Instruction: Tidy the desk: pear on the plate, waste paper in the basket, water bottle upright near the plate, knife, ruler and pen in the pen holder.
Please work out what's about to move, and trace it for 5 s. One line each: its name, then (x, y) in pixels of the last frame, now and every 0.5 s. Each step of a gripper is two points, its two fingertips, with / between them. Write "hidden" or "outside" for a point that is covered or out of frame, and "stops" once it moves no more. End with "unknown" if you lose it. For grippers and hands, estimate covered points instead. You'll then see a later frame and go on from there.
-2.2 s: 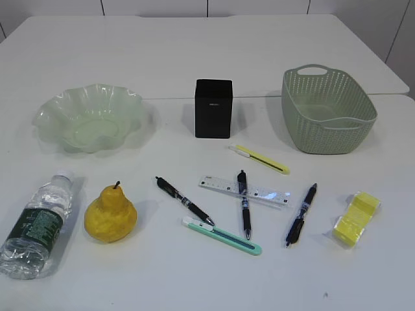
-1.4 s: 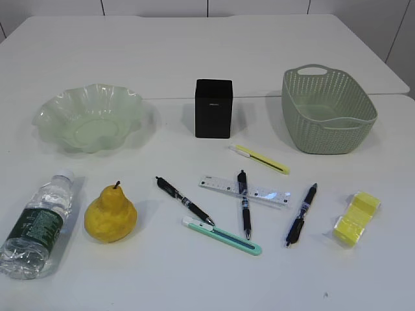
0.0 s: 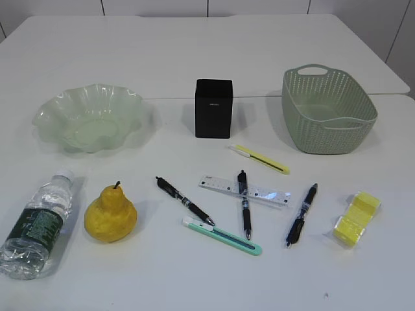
robot's left gripper: outside outside outside outside outside outside (32, 123)/(65, 137) (79, 133)/(107, 150) (88, 170)/(117, 188) (102, 187)/(130, 206) (106, 197)/(132, 217)
robot's right gripper: outside outside outside outside outside outside outside outside (411, 199)/outside (402, 189)/outside (402, 189)/outside

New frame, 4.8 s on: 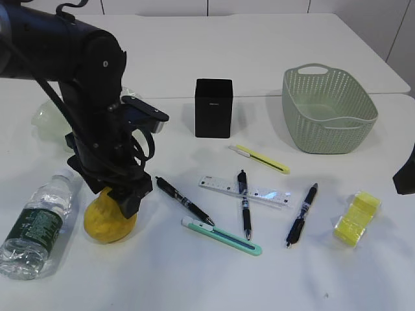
yellow pear: (110, 215) (111, 218) (110, 221) (103, 198) (79, 102) (83, 105) (97, 122) stops
robot's left gripper: (105, 194)/(132, 214) (111, 200)/(127, 212) (111, 201)/(124, 211) (104, 181)/(116, 191) (72, 77)/(88, 83) (74, 90)/(88, 93) (89, 111)/(103, 114) (77, 105)/(106, 110) (46, 60)/(79, 64) outside/(27, 87) outside
robot's right gripper: (402, 189)/outside (402, 189)/outside (402, 189)/outside (402, 189)/outside (403, 191)/outside (403, 192)/outside (404, 194)/outside (408, 195)/outside (408, 196)/outside (410, 202)/outside (406, 205)/outside

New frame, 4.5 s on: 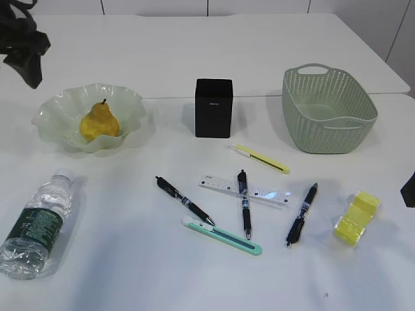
yellow waste paper wrapper: (357, 218) (357, 218) (357, 218) (357, 218) (357, 218) (357, 218) (357, 218) (358, 220) (361, 219) (361, 222) (363, 197)
robot's left gripper: outside/(29, 84) outside outside outside outside outside outside outside outside stops
robot's right gripper: (410, 202)/outside (406, 205)/outside (400, 207)/outside (351, 192)/(391, 207) (358, 194)/(392, 214) (355, 185)/(387, 203) (355, 197)/(388, 215) (355, 200)/(382, 215) (363, 203)/(373, 209) (370, 209)/(370, 209) (377, 183)/(378, 183)

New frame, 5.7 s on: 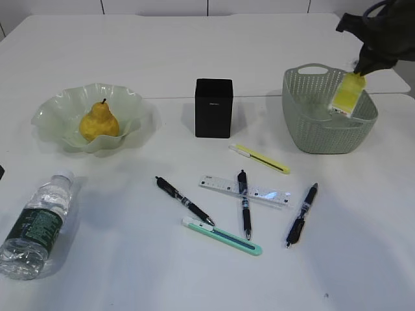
yellow waste paper wrapper: (348, 93) (336, 96) (327, 105) (323, 117) stops
robot's left gripper: outside outside outside outside outside outside outside outside outside/(18, 196) (19, 194)/(56, 193) (21, 194)/(62, 192)
robot's right gripper: (363, 72)/(363, 72) (342, 67)/(343, 67) (330, 74)/(348, 80) (319, 75)/(349, 82) (312, 49)/(343, 55) (284, 64)/(316, 65) (302, 119)/(338, 115) (350, 177)/(389, 167) (359, 190)/(397, 178) (357, 187)/(394, 175) (356, 186)/(393, 173)

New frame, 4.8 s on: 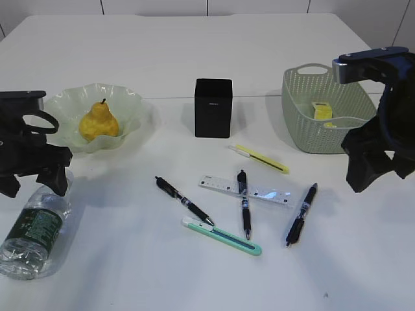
clear water bottle with green label: (38, 227) (38, 227) (38, 227) (38, 225) (36, 221) (29, 215) (18, 189) (17, 151) (37, 125) (68, 142) (80, 158)
robot's left gripper: (20, 194)/(62, 192) (25, 207)/(65, 206) (33, 216)/(70, 215) (40, 211)/(67, 210) (40, 211)/(67, 210) (31, 211)/(59, 210) (8, 169)/(37, 169) (11, 140)/(39, 142) (25, 97)/(51, 99) (69, 127)/(92, 135) (83, 144)/(104, 151)

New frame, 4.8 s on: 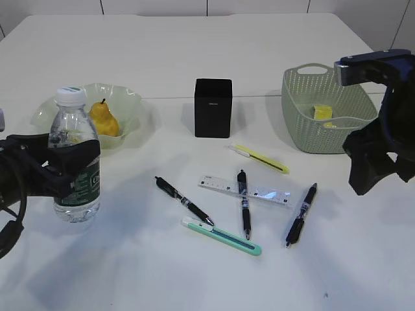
clear water bottle with green label: (75, 158) (88, 157) (102, 160) (110, 156) (111, 157) (108, 160) (104, 164) stops
robot's left gripper: (78, 143)/(100, 150) (92, 144)/(112, 151) (106, 146)/(125, 153) (116, 149)/(134, 155) (116, 148)/(135, 156) (112, 153)/(136, 164) (102, 114)/(130, 127) (69, 79)/(102, 87) outside/(25, 95) outside outside
robot's right gripper: (360, 189)/(397, 177) (353, 182)/(390, 170) (353, 182)/(390, 170) (353, 182)/(391, 170) (353, 182)/(391, 170) (354, 183)/(391, 171) (359, 185)/(396, 173) (360, 187)/(397, 175) (361, 188)/(399, 175) (361, 188)/(399, 175) (365, 187)/(402, 174)

